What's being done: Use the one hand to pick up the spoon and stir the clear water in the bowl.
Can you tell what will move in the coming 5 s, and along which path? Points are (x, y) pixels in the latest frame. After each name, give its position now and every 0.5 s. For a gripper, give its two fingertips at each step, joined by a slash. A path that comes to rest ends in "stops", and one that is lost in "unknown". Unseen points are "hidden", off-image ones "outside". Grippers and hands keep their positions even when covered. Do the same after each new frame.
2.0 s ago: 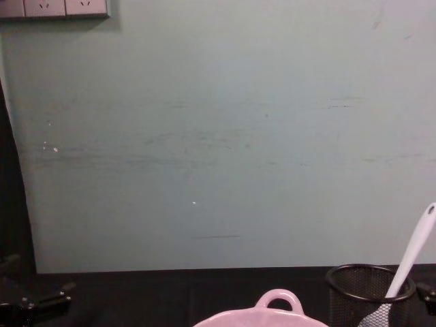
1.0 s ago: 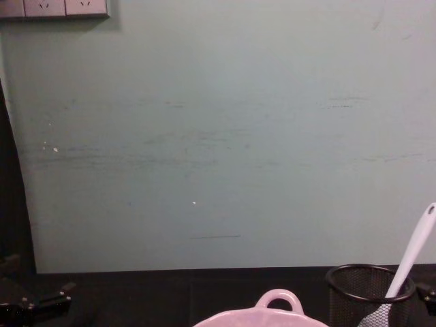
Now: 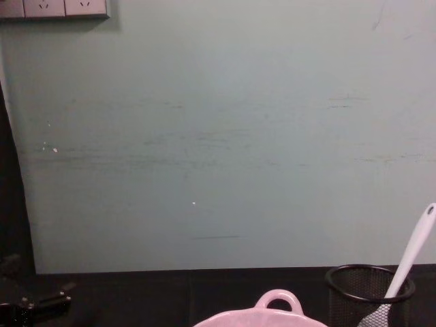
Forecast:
white silicone spatula: (397, 283) (397, 283) (397, 283) (397, 283) (397, 283) (397, 283) (397, 283) (394, 282) (398, 267) (389, 218) (349, 175)
robot's right gripper: outside (434, 211)/outside (404, 208)/(435, 241) (401, 210)/(435, 236) (393, 210)/(427, 235) (393, 211)/(427, 235) (399, 216)/(419, 230) (410, 222)/(415, 225) (412, 210)/(417, 212) (395, 151)/(401, 152) (349, 93)/(355, 93)

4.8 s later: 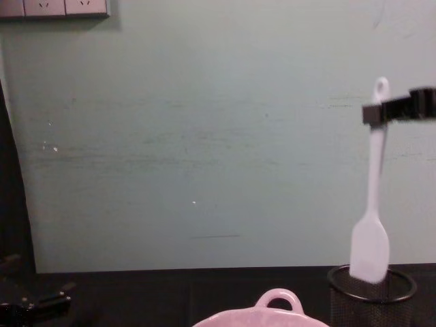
white silicone spatula: (373, 184) (314, 163) (269, 228) (248, 267) (247, 276) (254, 288) (227, 299) (221, 288) (245, 275) (276, 277) (259, 296)
robot's right gripper: (370, 115)/(375, 115) (305, 89)/(310, 89) (244, 160)/(249, 157) (232, 205)/(237, 201) (233, 211)/(238, 206) (246, 218)/(250, 214) (216, 235)/(221, 229) (199, 225)/(204, 219) (228, 210)/(233, 205) (268, 214)/(273, 210) (257, 232)/(262, 226)

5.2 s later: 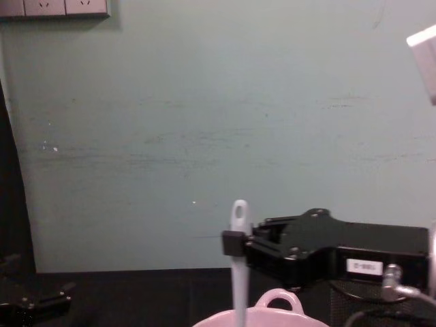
white silicone spatula: (240, 305) (206, 292) (252, 274) (290, 279) (260, 300) (223, 299) (239, 284) (273, 276) (288, 285) (247, 298) (230, 284)
robot's right gripper: (229, 240)/(234, 235) (191, 224)/(197, 220) (241, 207)/(246, 204) (292, 215)/(297, 211) (263, 244)/(268, 239) (213, 236)/(219, 231) (217, 218)/(223, 214) (265, 212)/(271, 209) (284, 219)/(290, 215) (227, 236)/(233, 231) (201, 220)/(207, 216)

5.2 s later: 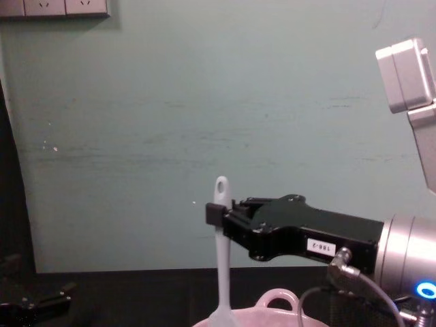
white silicone spatula: (223, 278) (267, 266) (290, 276) (250, 296) (218, 293) (258, 278) (285, 284) (245, 299) (231, 293) (256, 281) (283, 263)
robot's right gripper: (211, 211)/(217, 207) (255, 202)/(261, 199) (281, 212)/(286, 209) (240, 234)/(246, 230) (195, 224)/(202, 220) (243, 214)/(249, 210) (280, 217)/(285, 214) (238, 236)/(244, 231) (208, 227)/(214, 223) (252, 219)/(258, 215) (274, 198)/(281, 195)

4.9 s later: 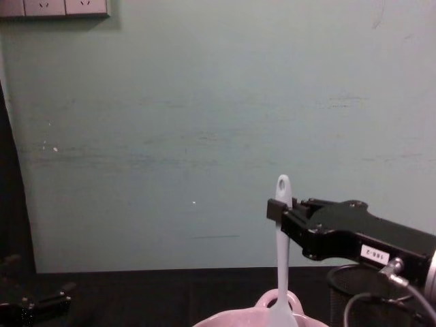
white silicone spatula: (283, 272) (297, 229) (309, 207) (314, 199) (345, 172) (390, 172) (390, 206) (388, 237) (385, 268) (384, 276) (386, 277)
robot's right gripper: (272, 207)/(278, 203) (288, 154)/(294, 152) (304, 134)/(310, 132) (312, 123)/(319, 122) (348, 95)/(354, 96) (399, 100)/(405, 101) (401, 135)/(406, 137) (395, 178)/(400, 180) (395, 207)/(400, 209) (395, 212)/(400, 214) (387, 208)/(402, 214)

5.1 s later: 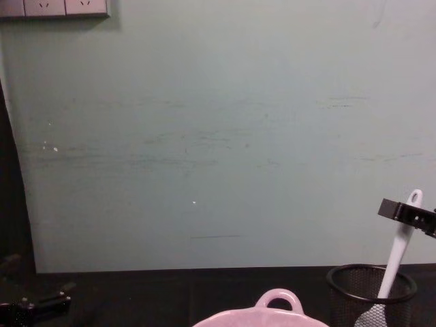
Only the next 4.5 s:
white silicone spatula: (387, 277) (392, 280) (396, 282) stops
robot's right gripper: (385, 208)/(403, 214) (377, 205)/(412, 218) (376, 205)/(414, 218) (388, 220)/(430, 227) (399, 230)/outside outside outside outside stops

